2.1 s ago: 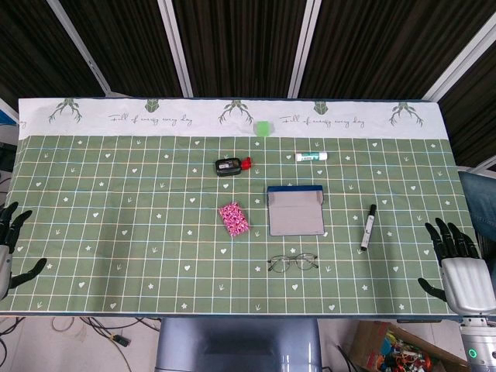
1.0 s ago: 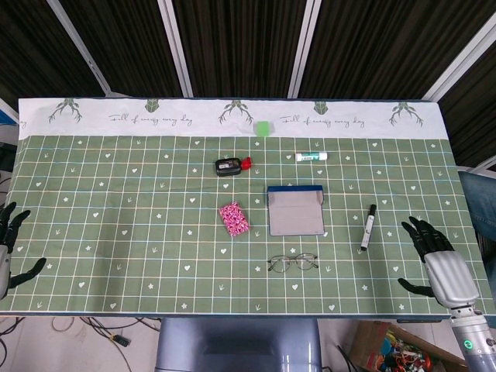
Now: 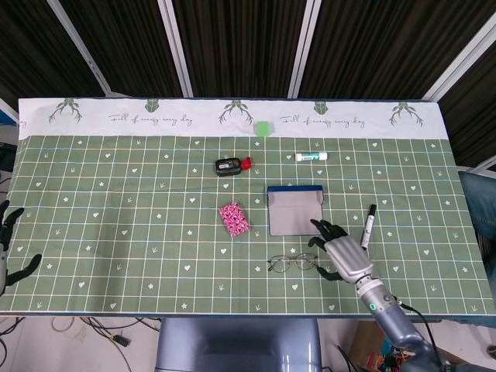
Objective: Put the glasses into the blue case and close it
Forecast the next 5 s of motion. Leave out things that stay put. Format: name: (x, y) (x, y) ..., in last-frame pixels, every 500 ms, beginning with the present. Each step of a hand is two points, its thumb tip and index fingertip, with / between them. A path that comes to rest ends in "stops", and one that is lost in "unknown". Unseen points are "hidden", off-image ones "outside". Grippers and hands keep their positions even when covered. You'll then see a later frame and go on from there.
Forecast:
wire-frame glasses: (293, 263) (293, 263) (293, 263) (293, 263) (293, 263) (294, 263) (294, 263) (293, 263) (291, 254) (300, 231) (312, 210)
right robot hand: (318, 268)/(309, 245) (305, 263)/(298, 246) (296, 265)/(292, 250) (292, 263)/(290, 251) (294, 263)/(292, 253) (294, 261)/(294, 256) (294, 261)/(293, 257) (292, 261)/(292, 257) (291, 255)/(291, 251) (300, 233)/(300, 229) (311, 212)/(312, 207)

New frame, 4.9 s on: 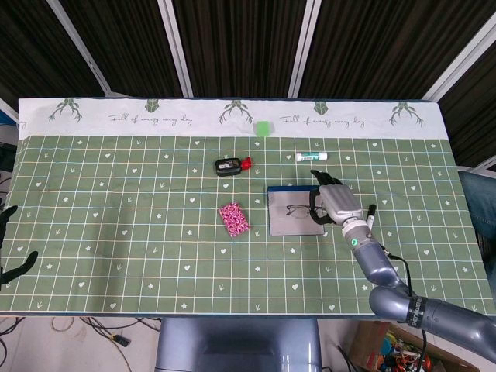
wire-frame glasses: (312, 210) (308, 207) (304, 206) (299, 204) (296, 202) (296, 204) stops
right robot hand: (312, 212)/(312, 208) (308, 209)/(308, 205) (303, 207)/(304, 203) (299, 204)/(299, 200) (296, 202)/(296, 198) (296, 203)/(297, 199) (298, 205)/(298, 201) (299, 202)/(296, 193) (302, 207)/(296, 183) (309, 221)/(300, 186) (313, 232)/(302, 199)

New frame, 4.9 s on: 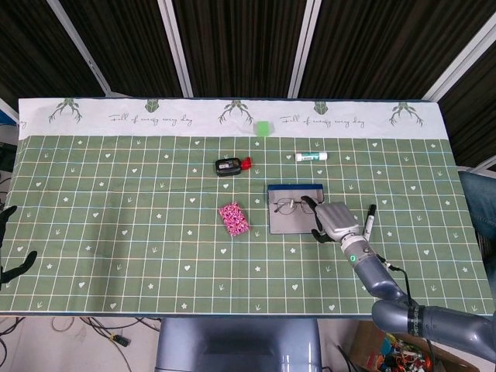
wire-frame glasses: (298, 205) (298, 205) (298, 205) (298, 205) (299, 205) (300, 202) (301, 198) stops
right robot hand: (313, 231)/(302, 198) (312, 234)/(301, 204) (308, 233)/(298, 204) (309, 232)/(298, 203) (308, 230)/(298, 202) (309, 225)/(298, 199) (309, 219)/(299, 195) (308, 215)/(300, 192) (307, 214)/(299, 191) (307, 213)/(299, 191) (311, 220)/(302, 192)

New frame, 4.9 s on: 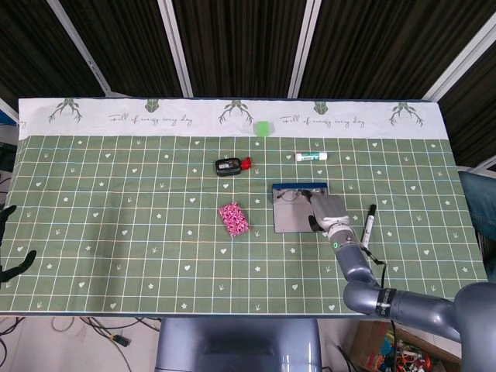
right robot hand: (311, 217)/(302, 192) (311, 234)/(302, 192) (312, 240)/(304, 195) (308, 241)/(298, 198) (306, 239)/(295, 198) (304, 238)/(293, 197) (303, 237)/(293, 196) (302, 235)/(294, 195) (302, 234)/(295, 196) (302, 232)/(295, 196) (301, 226)/(294, 194)

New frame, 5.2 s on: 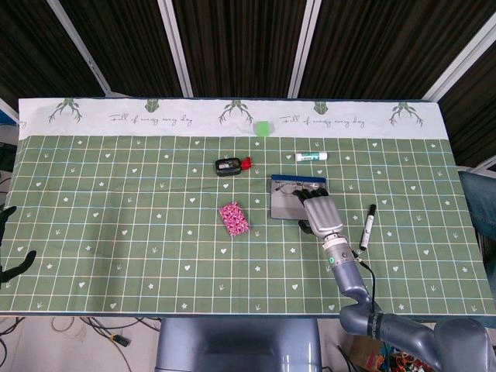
wire-frame glasses: (299, 188) (299, 185) (298, 184) (298, 184) (298, 184) (298, 184) (292, 193) (293, 204) (294, 205) hidden hidden
blue glasses case: (298, 198) (298, 191) (298, 188) (298, 188) (297, 187) (297, 188) (292, 197) (292, 204) stops
right robot hand: (300, 222)/(293, 193) (300, 209)/(295, 182) (300, 204)/(297, 185) (300, 205)/(298, 195) (299, 204)/(298, 199) (298, 207)/(298, 203) (295, 215)/(295, 211) (301, 215)/(301, 211) (301, 210)/(300, 206) (302, 203)/(299, 198) (303, 198)/(298, 190)

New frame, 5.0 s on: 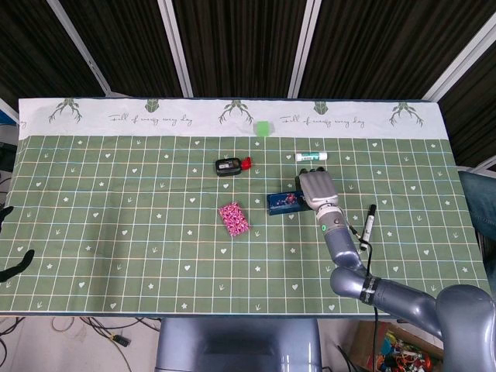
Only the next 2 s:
left robot hand: (32, 251)/(12, 208) (32, 251)/(12, 208) (31, 250)/(11, 207) (33, 251)/(13, 208) (40, 253)/(28, 208)
right robot hand: (303, 198)/(298, 190) (304, 197)/(293, 175) (305, 196)/(297, 167) (329, 206)/(326, 160) (381, 243)/(387, 197)

